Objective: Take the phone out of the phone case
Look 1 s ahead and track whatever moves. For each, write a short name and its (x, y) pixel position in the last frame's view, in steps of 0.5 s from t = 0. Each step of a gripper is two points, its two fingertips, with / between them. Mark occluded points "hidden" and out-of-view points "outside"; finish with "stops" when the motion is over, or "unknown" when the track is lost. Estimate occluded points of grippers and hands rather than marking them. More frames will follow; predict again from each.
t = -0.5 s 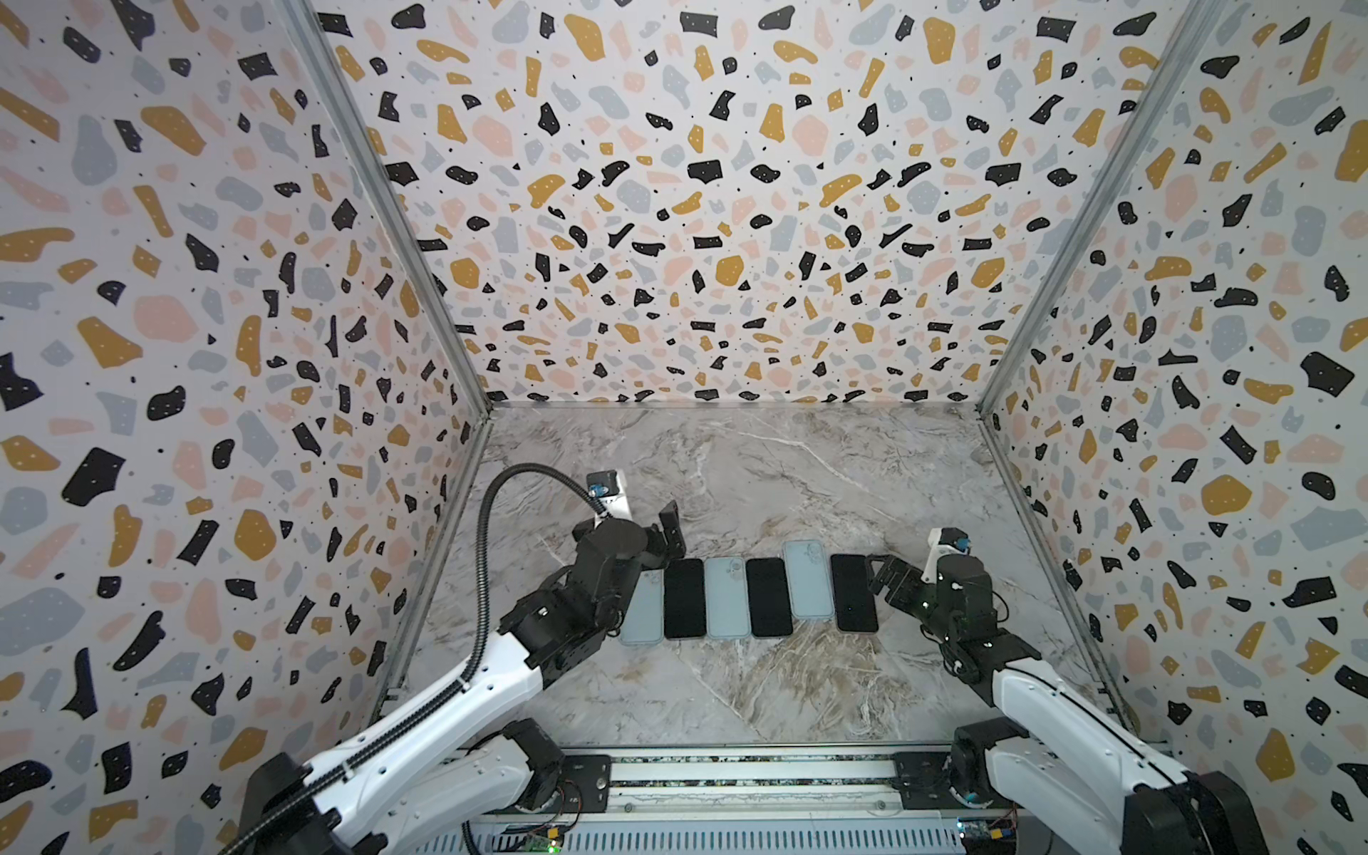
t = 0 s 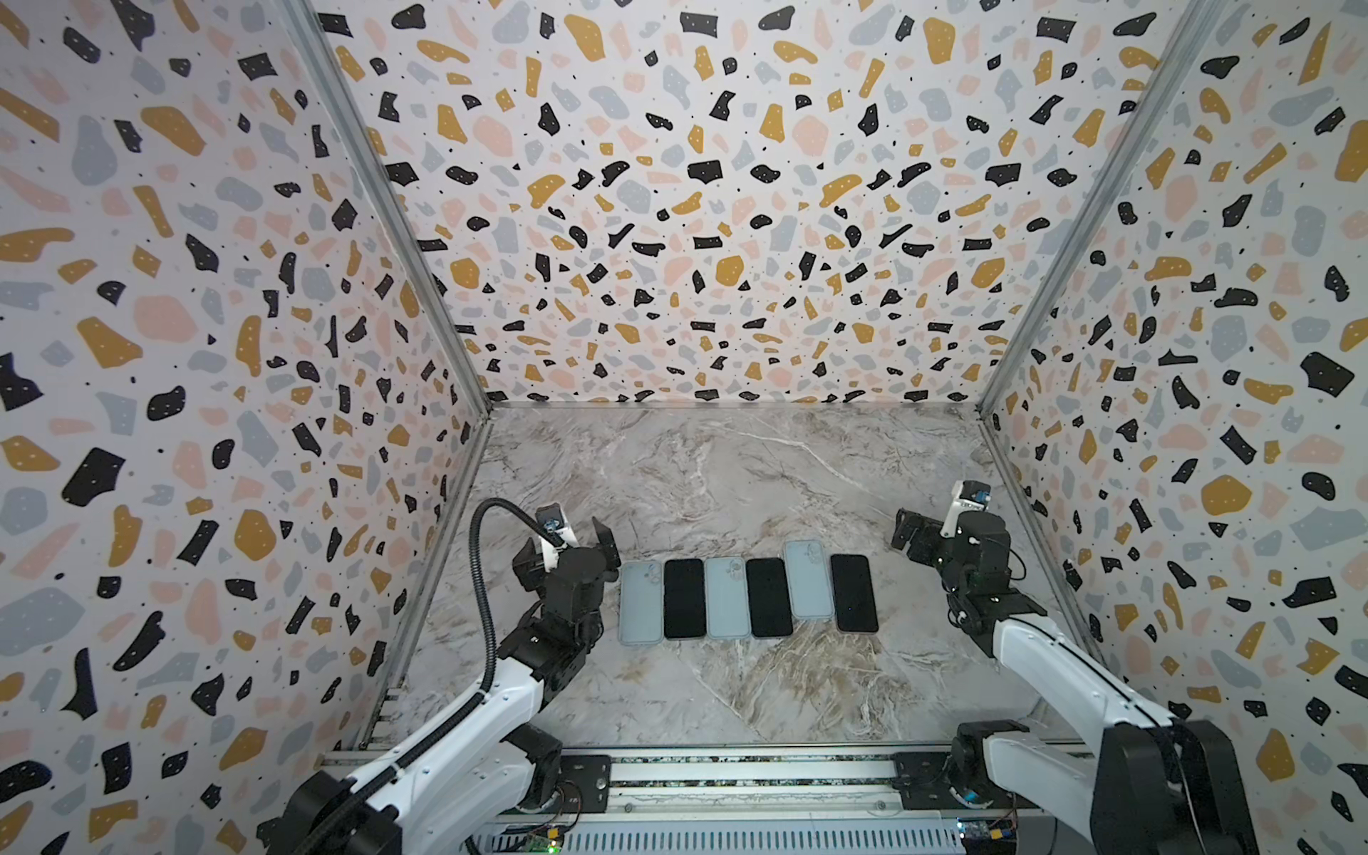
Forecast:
robot's left gripper: (532, 540)/(592, 521) (518, 562)/(577, 548) (515, 545)/(573, 534)

